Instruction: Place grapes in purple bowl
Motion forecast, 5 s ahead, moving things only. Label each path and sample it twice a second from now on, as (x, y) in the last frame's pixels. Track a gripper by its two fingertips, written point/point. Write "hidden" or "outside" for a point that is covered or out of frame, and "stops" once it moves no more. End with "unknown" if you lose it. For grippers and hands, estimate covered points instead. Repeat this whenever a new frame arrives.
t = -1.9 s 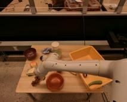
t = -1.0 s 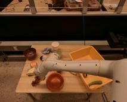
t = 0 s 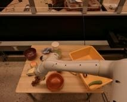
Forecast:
bunch of red grapes: (37, 80) (37, 80) (37, 80) (37, 80) (37, 80) (37, 80) (37, 80) (37, 80) (37, 80) (36, 81) (35, 83)
red-orange bowl: (55, 82) (55, 82) (55, 82) (55, 82) (55, 82) (55, 82) (55, 82) (55, 82) (56, 82) (57, 82) (58, 82)
robot's right gripper: (39, 78)/(26, 74) (39, 78)/(26, 72) (39, 76)/(29, 66) (39, 75)/(31, 65) (42, 77)/(37, 66) (44, 81)/(39, 69) (42, 81)/(38, 70) (42, 80)/(38, 69) (43, 80)/(40, 69) (42, 79)/(40, 74) (42, 77)/(41, 76)

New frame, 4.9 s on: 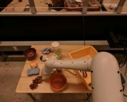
bunch of red grapes: (36, 83) (34, 83) (34, 82) (32, 73) (30, 62) (31, 57) (32, 51) (33, 50) (33, 48) (32, 48) (31, 48)
robot's right gripper: (41, 77)/(41, 76) (39, 76)/(39, 75) (38, 75)/(38, 74) (34, 69)/(34, 68) (33, 56)/(33, 55) (38, 51)/(38, 50) (36, 47)/(36, 46) (36, 45)/(36, 44) (36, 44)/(35, 43) (34, 42)/(33, 41) (33, 42)/(32, 41)

